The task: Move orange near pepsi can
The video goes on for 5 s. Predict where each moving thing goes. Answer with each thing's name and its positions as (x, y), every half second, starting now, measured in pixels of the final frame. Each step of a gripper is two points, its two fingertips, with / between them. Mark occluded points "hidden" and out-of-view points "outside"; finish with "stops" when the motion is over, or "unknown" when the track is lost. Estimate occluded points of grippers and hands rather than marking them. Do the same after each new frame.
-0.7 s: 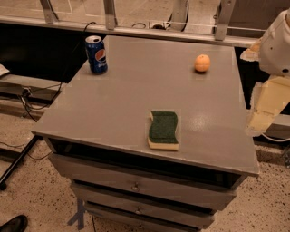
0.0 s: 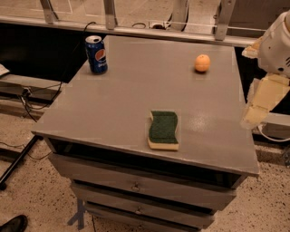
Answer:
orange: (202, 63) (202, 63) (202, 63) (202, 63) (202, 63) (202, 63) (202, 63) (198, 60) (193, 59) (182, 65) (152, 69)
robot gripper with yellow fingers: (245, 125)/(243, 53) (229, 110)/(236, 49) (213, 94)/(229, 45) (200, 82)/(220, 45) (194, 77)/(212, 48) (191, 74)/(206, 51) (191, 71)/(199, 58) (190, 65)/(193, 57) (186, 65)/(189, 56) (175, 71)/(178, 61) (145, 75)/(149, 66)

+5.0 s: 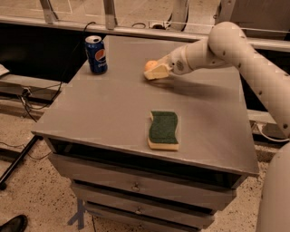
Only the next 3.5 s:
orange: (152, 69) (133, 65) (120, 65) (113, 68) (110, 68) stops
robot gripper with yellow fingers: (145, 75)/(149, 66) (127, 71)/(130, 62) (114, 72)/(117, 63) (106, 74)/(110, 65) (104, 75)/(107, 66) (103, 81)/(111, 58) (111, 77)/(123, 48) (123, 69)/(139, 36)

